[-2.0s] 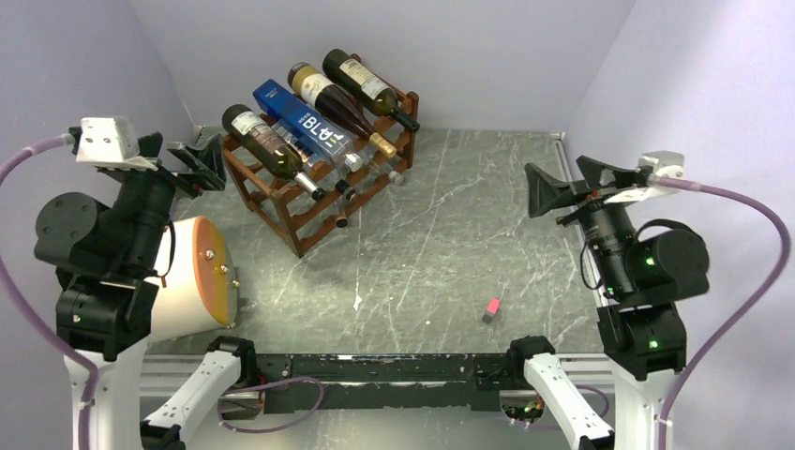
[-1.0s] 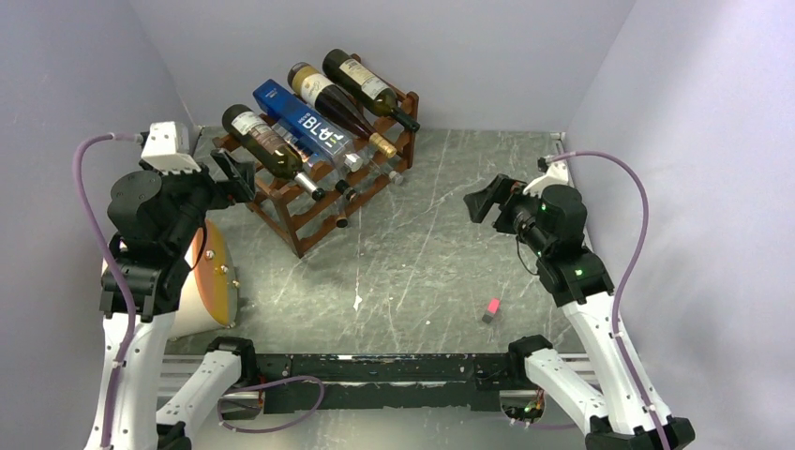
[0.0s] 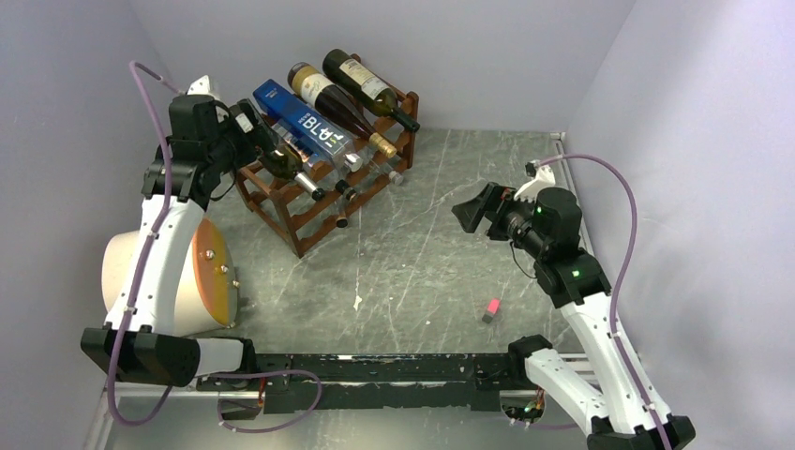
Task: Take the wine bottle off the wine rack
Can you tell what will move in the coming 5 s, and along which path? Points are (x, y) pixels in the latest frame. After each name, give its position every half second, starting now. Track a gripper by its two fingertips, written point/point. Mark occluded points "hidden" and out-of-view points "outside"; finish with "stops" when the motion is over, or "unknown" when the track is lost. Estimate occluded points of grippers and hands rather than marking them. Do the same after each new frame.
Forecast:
green wine bottle with silver neck: (267, 147) (267, 147) (267, 147) (266, 149) (252, 147) (243, 145) (240, 143) (245, 141) (275, 152) (281, 168) (282, 175)
robot's left gripper: (245, 154)/(278, 136) (243, 154)/(272, 129) (251, 157)/(276, 131) (254, 155)/(275, 132) (234, 154)/(251, 129) (230, 152)/(248, 128) (227, 151)/(245, 127) (234, 144)/(252, 123) (268, 149)/(281, 135) (278, 162)/(289, 150) (280, 172)/(292, 159)
robot's right gripper: (455, 207)/(485, 212) (460, 210)/(492, 214) (461, 212)/(494, 216) (462, 212)/(496, 217) (462, 211)/(495, 217) (460, 212)/(494, 217) (457, 213)/(490, 218) (436, 217)/(467, 212) (370, 231)/(394, 196) (346, 238)/(343, 204) (307, 242)/(291, 226)

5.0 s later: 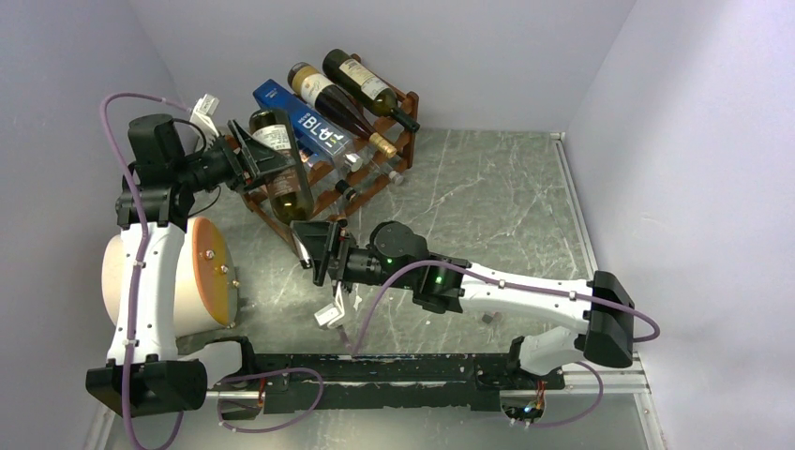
green wine bottle with silver neck: (282, 175) (283, 181) (283, 188) (284, 196) (304, 220) (346, 246) (427, 237) (491, 174) (501, 149) (503, 142) (503, 142)
robot's left gripper: (280, 172)/(292, 160) (281, 178)/(293, 166) (281, 182)/(294, 169) (276, 190)/(293, 176) (254, 191)/(279, 177) (229, 154)/(260, 144) (213, 109)/(248, 103) (224, 121)/(259, 118) (208, 128)/(245, 124) (209, 134)/(246, 129) (217, 135)/(253, 132)
robot's right gripper: (305, 242)/(290, 227) (294, 249)/(278, 238) (282, 250)/(275, 246) (272, 256)/(268, 250) (283, 263)/(281, 254) (318, 237)/(327, 223) (431, 196)/(444, 194) (508, 130)/(519, 134) (518, 108)/(527, 111) (509, 105)/(534, 112) (503, 91)/(540, 103)

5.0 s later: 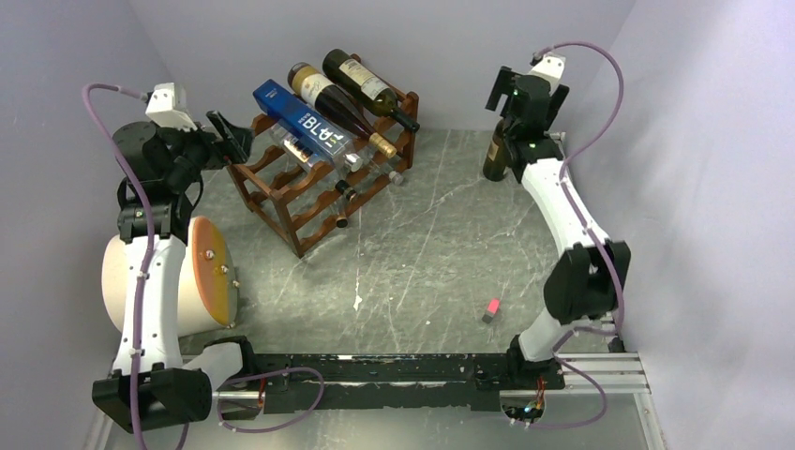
blue square glass bottle: (307, 126) (307, 126) (307, 126) (307, 126) (307, 126) (307, 126) (306, 128) (304, 134) (285, 142) (319, 165) (325, 193)
robot's left gripper: (218, 135)/(254, 132) (246, 142)/(276, 139) (264, 128)/(294, 113) (278, 133)/(311, 113) (281, 122)/(310, 98) (286, 123)/(313, 97) (290, 129)/(314, 108) (288, 131)/(307, 111) (274, 134)/(293, 116) (330, 151)/(341, 142) (340, 176)/(356, 173)
robot's right gripper: (502, 90)/(539, 103) (449, 175)/(490, 177) (464, 221)/(503, 227) (473, 226)/(512, 234) (472, 226)/(512, 234) (472, 226)/(512, 234) (472, 227)/(512, 234) (472, 228)/(511, 234) (458, 231)/(497, 229) (415, 208)/(448, 187) (338, 260)/(352, 208)

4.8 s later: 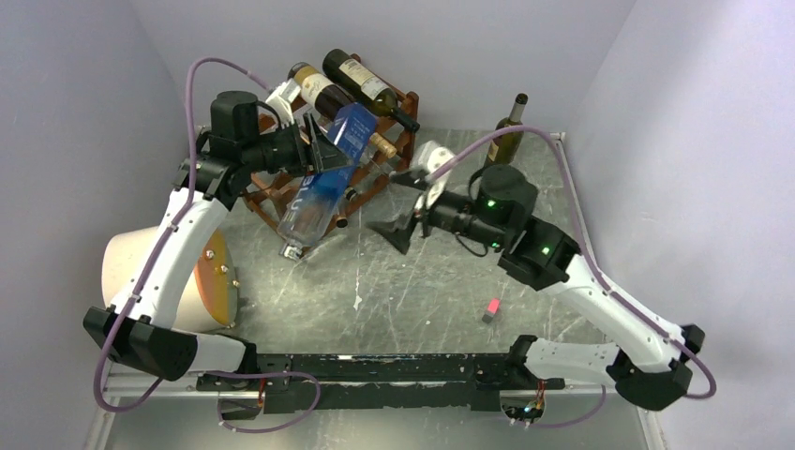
blue square glass bottle: (327, 179) (323, 223) (317, 252) (317, 253) (317, 258) (339, 280) (397, 251) (476, 201) (510, 181) (513, 173) (515, 169)
robot's left gripper: (338, 165)/(353, 161) (334, 211)/(352, 210) (328, 241)/(347, 240) (326, 243)/(345, 243) (326, 248)/(345, 247) (318, 236)/(347, 236) (279, 199)/(314, 201) (266, 200)/(304, 207) stops
robot's right gripper: (366, 223)/(389, 179) (325, 300)/(319, 251) (308, 305)/(286, 268) (306, 293)/(287, 261) (297, 287)/(283, 264) (325, 305)/(314, 280) (371, 264)/(383, 238) (472, 168)/(498, 169) (513, 159)/(536, 166) (511, 153)/(534, 159) (513, 149)/(535, 155)

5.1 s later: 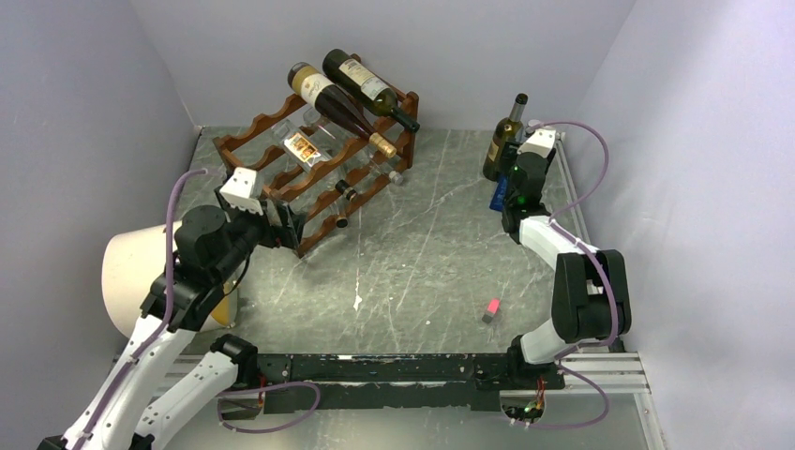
robot's left gripper: (268, 202)/(306, 212) (263, 201)/(302, 211) (264, 202)/(301, 208) (288, 143)/(323, 134) (323, 136)/(345, 114) (341, 136)/(358, 112) (343, 123)/(356, 99) (347, 119)/(355, 100) (345, 120)/(351, 100) (337, 124)/(342, 105) (336, 124)/(341, 105)
robot's right gripper: (512, 149)/(535, 155) (515, 137)/(553, 148) (508, 183)/(542, 195) (492, 205)/(521, 219) (498, 204)/(528, 223) (498, 208)/(529, 225) (495, 211)/(527, 226) (491, 212)/(523, 226) (485, 211)/(516, 224) (479, 212)/(509, 223) (476, 216)/(505, 226)

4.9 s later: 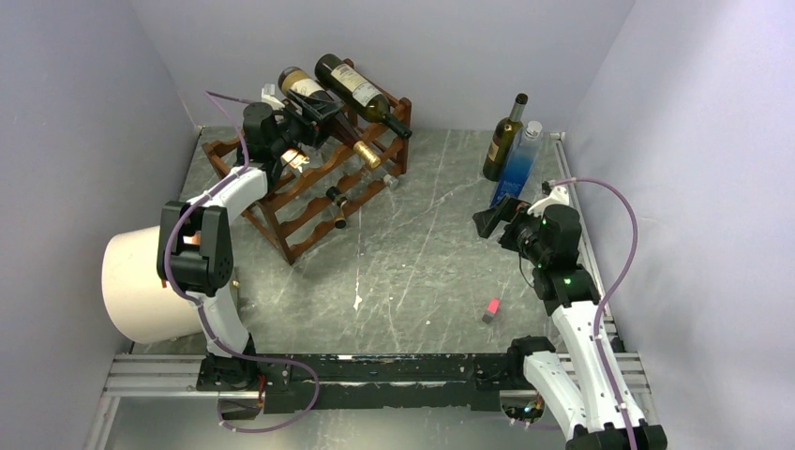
brown wine bottle with gold neck: (324, 112) (322, 111) (318, 104) (316, 102) (318, 110) (312, 112) (309, 118) (305, 119) (317, 134) (339, 159) (349, 173)
robot's left gripper: (337, 124)/(341, 106) (335, 123)/(340, 104) (331, 116)/(335, 95) (330, 111)/(333, 92) (331, 123)/(334, 103) (324, 124)/(327, 104) (322, 131)/(324, 111) (320, 130)/(319, 111) (334, 148)/(333, 129) (358, 177)/(360, 159) (361, 187)/(364, 167)
robot's right gripper: (476, 215)/(506, 225) (475, 215)/(505, 225) (472, 216)/(501, 225) (457, 215)/(487, 219) (393, 222)/(423, 202) (380, 196)/(410, 169) (374, 204)/(398, 170) (350, 206)/(362, 161) (310, 223)/(306, 184) (305, 221)/(298, 193) (307, 220)/(305, 210)

